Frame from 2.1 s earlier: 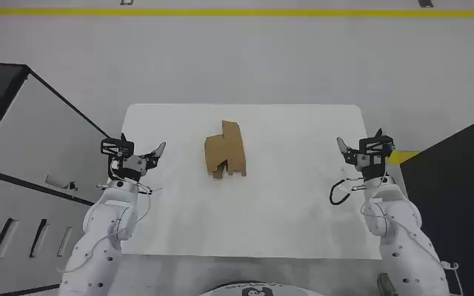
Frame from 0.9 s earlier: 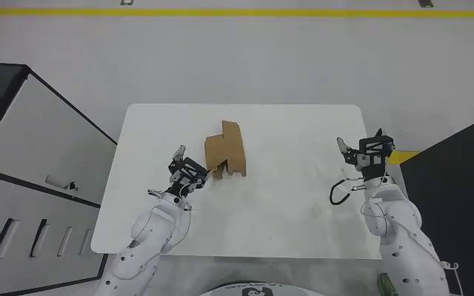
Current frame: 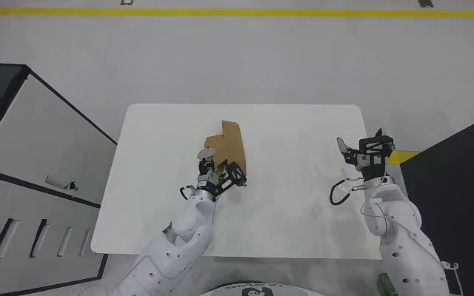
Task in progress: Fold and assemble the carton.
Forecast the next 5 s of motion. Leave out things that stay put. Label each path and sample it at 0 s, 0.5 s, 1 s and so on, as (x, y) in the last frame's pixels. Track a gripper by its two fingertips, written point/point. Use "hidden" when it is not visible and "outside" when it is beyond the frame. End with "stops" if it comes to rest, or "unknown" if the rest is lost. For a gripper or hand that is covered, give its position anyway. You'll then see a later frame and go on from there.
brown cardboard carton: (226, 150) (226, 150) (225, 150) (225, 149) (225, 148) (227, 147) (240, 144) (252, 147) (257, 152) (258, 162) (260, 171)
robot's left gripper: (207, 146)/(225, 175) (208, 147)/(226, 175) (207, 149)/(222, 174) (210, 154)/(219, 168) (212, 156)/(217, 163) (215, 150)/(215, 150) (225, 146)/(225, 146) (226, 143)/(227, 143) (218, 154)/(218, 155) (218, 156)/(218, 156) (217, 168)/(218, 168)

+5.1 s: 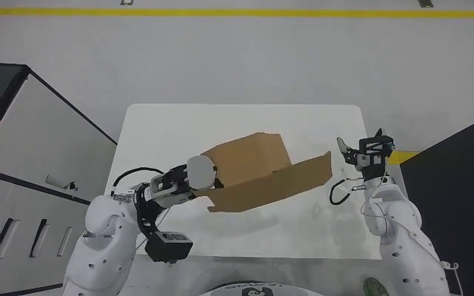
brown cardboard carton: (260, 172) (281, 156) (297, 136) (291, 137) (287, 135) (283, 133) (278, 133) (267, 145) (256, 156) (253, 160) (252, 161)
robot's left gripper: (217, 168)/(218, 168) (252, 153)/(252, 153) (264, 130)/(264, 130) (254, 126)/(255, 126) (254, 125)/(254, 125) (259, 130)/(259, 130) (256, 138)/(256, 138) (247, 160)/(247, 160) (240, 164)/(240, 164) (237, 167)/(237, 167) (235, 169)/(235, 168)
robot's right gripper: (335, 140)/(384, 133) (335, 140)/(384, 133) (335, 140)/(384, 133) (335, 140)/(384, 133) (335, 140)/(384, 133) (335, 140)/(384, 133) (335, 140)/(384, 133) (335, 140)/(384, 133) (325, 143)/(365, 133) (322, 146)/(349, 144) (326, 135)/(322, 155)

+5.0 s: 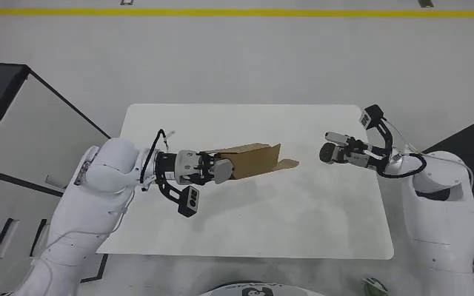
brown cardboard carton: (252, 161) (257, 165) (257, 168) (259, 170) (259, 171) (259, 171) (259, 173) (260, 174) (260, 175) (261, 174) (267, 163)
robot's left gripper: (235, 169)/(235, 168) (238, 172)/(238, 172) (241, 176)/(241, 176) (244, 179)/(244, 178) (241, 176)/(241, 175) (240, 177)/(240, 176) (238, 177)/(238, 177) (237, 176)/(237, 175) (240, 179)/(240, 178) (240, 183)/(240, 183) (240, 188)/(241, 182)
robot's right gripper: (326, 135)/(322, 155) (323, 131)/(311, 157) (319, 117)/(298, 156) (301, 121)/(285, 161) (294, 128)/(279, 167) (284, 137)/(273, 171) (282, 140)/(271, 174) (275, 146)/(268, 179) (271, 152)/(265, 176) (266, 154)/(263, 170) (263, 160)/(263, 161)

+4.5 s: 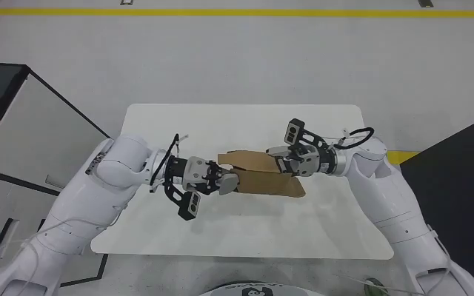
brown cardboard carton: (261, 174) (267, 163) (274, 153) (276, 149) (276, 149) (276, 150) (276, 153) (276, 155) (276, 157) stops
robot's left gripper: (240, 183)/(240, 183) (240, 188)/(241, 182) (227, 181)/(230, 161) (220, 150)/(233, 166) (206, 123)/(232, 166) (208, 121)/(232, 173) (199, 119)/(226, 172) (191, 117)/(216, 167) (191, 118)/(216, 168) (191, 118)/(216, 168) (193, 122)/(218, 170)
robot's right gripper: (266, 154)/(263, 170) (263, 160)/(263, 161) (281, 146)/(281, 146) (281, 145)/(281, 146) (281, 145)/(281, 146) (281, 145)/(281, 146) (287, 151)/(287, 151) (297, 152)/(296, 152) (293, 152)/(293, 152) (296, 156)/(295, 157) (292, 158)/(292, 159)

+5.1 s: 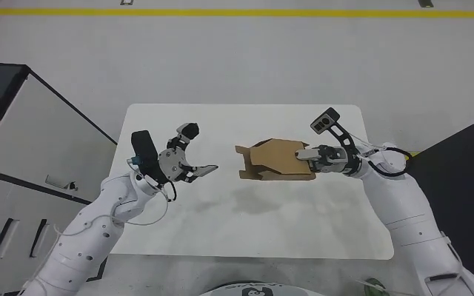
robot's left gripper: (194, 123)/(218, 169) (220, 139)/(221, 141) (230, 148)/(230, 149) (238, 153)/(238, 153) (245, 154)/(245, 155) (259, 153)/(259, 153) (271, 150)/(271, 150) (278, 149)/(278, 149) (260, 148)/(261, 149) (257, 142)/(257, 142) (256, 133)/(256, 133)

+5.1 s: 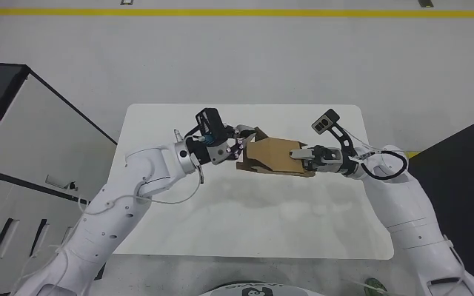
brown cardboard carton: (276, 155) (276, 150) (276, 150) (276, 152) (275, 154) (275, 152) (276, 145) (277, 144) stops
robot's left gripper: (257, 132)/(257, 132) (264, 126)/(264, 126) (263, 123)/(263, 123) (270, 119)/(271, 119) (254, 118)/(254, 118) (237, 126)/(237, 127) (241, 132)/(241, 133) (253, 140)/(253, 140) (257, 149)/(257, 149) (267, 160)/(267, 160) (276, 162)/(276, 162)
robot's right gripper: (287, 157)/(287, 157) (287, 157)/(287, 157) (287, 157)/(287, 157) (287, 157)/(287, 157) (287, 157)/(287, 157) (287, 152)/(286, 152) (288, 146)/(287, 146) (287, 143)/(286, 144) stops

